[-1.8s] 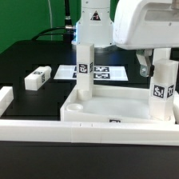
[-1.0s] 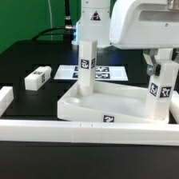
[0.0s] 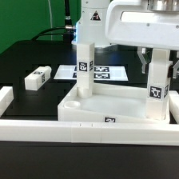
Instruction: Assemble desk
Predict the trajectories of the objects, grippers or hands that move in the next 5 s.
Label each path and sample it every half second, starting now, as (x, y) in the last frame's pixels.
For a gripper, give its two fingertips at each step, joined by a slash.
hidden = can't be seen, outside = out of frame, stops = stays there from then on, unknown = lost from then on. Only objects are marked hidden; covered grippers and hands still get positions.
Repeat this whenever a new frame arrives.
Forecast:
white desk top: (117, 106) (117, 107) (117, 107) (117, 107) (117, 106) (116, 104) (116, 105) (115, 105) (113, 103) stops
white desk leg: (159, 91) (160, 90) (160, 90) (160, 90) (159, 90) (159, 90) (158, 90) (153, 90) (146, 90) (143, 89) (143, 89)
white desk leg: (85, 66) (86, 67) (86, 67) (86, 67) (87, 65) (87, 64) (87, 65) (88, 65) (92, 63) (93, 62) (93, 62)
gripper: (152, 73)/(169, 76) (146, 72)/(176, 77) (146, 71)/outside (148, 74)/outside (149, 76)/(175, 74) (154, 75)/(169, 75) (151, 74)/(169, 76) (144, 74)/(160, 77) (134, 74)/(153, 78) (128, 50)/(164, 54) (113, 37)/(147, 39)

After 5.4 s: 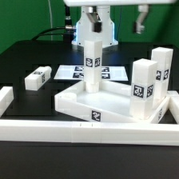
white desk leg: (38, 78) (38, 78) (38, 78) (38, 78) (38, 78) (38, 78) (38, 78) (38, 78) (38, 78) (38, 75) (37, 67)
gripper: (102, 32)/(136, 33) (54, 31)/(83, 30) (42, 37)/(71, 37) (25, 47)/(52, 48) (20, 57)/(47, 57) (21, 65)/(47, 64) (19, 68)/(44, 68) (17, 75)/(41, 75) (22, 80)/(46, 80) (29, 81)/(41, 82) (30, 67)/(42, 67)

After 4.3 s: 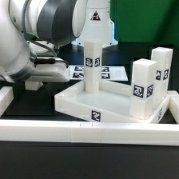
white desk leg: (38, 78) (37, 70) (37, 63) (35, 50) (33, 27) (36, 38) (35, 43) (37, 47) (56, 50) (62, 53) (66, 57)
gripper: (27, 81)/(44, 82) (29, 79)/(40, 79) (29, 57)/(41, 56) (29, 44)/(42, 43) (21, 22)/(35, 21) (30, 30)/(45, 29) (21, 31)/(37, 32) (28, 32)/(44, 33) (47, 35)/(63, 35) (57, 41)/(72, 42) (55, 41)/(70, 42)

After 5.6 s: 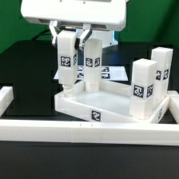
white desk leg: (67, 61) (70, 65) (68, 66) (69, 69) stops
gripper: (60, 47)/(75, 48) (63, 51)/(78, 53) (61, 51)/(76, 53) (62, 56)/(77, 58) (62, 57)/(76, 59) (54, 57)/(85, 62) (54, 44)/(87, 47) (62, 52)/(94, 53) (65, 53)/(97, 52) (51, 56)/(83, 56) (52, 56)/(84, 56)

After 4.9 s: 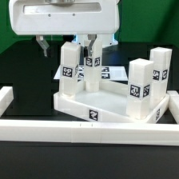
white desk leg: (69, 71) (67, 71) (66, 71) stops
gripper: (52, 56)/(84, 56) (60, 57)/(74, 56) (60, 56)/(73, 57) (64, 56)/(71, 59) (66, 56)/(70, 60) (68, 56)/(70, 61) (64, 56)/(80, 62) (56, 58)/(83, 61) (49, 60)/(81, 59) (57, 60)/(72, 59) (58, 60)/(72, 60)

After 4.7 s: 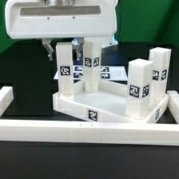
white desk leg: (139, 89) (141, 89) (143, 89) (143, 89) (143, 89) (143, 89) (143, 89) (143, 89) (146, 88) (150, 86) (152, 86)
white desk leg: (92, 62) (92, 62) (93, 62) (92, 62) (92, 62) (92, 62) (92, 62) (92, 62) (90, 62) (88, 62) (88, 63)
white desk leg: (158, 75) (159, 75) (160, 74) (160, 74) (160, 74) (160, 74) (160, 74) (160, 74) (158, 72) (157, 70) (157, 70)
white desk leg: (65, 71) (65, 71) (66, 71) (66, 71) (67, 71) (67, 71) (68, 71) (68, 71) (68, 72) (69, 73) (70, 73)
gripper: (57, 60)/(72, 59) (58, 59)/(71, 60) (59, 59)/(68, 61) (62, 59)/(66, 62) (59, 57)/(75, 62) (55, 58)/(80, 61) (50, 61)/(83, 61) (55, 62)/(81, 61) (60, 62)/(75, 61) (61, 63)/(73, 64) (64, 63)/(71, 66)

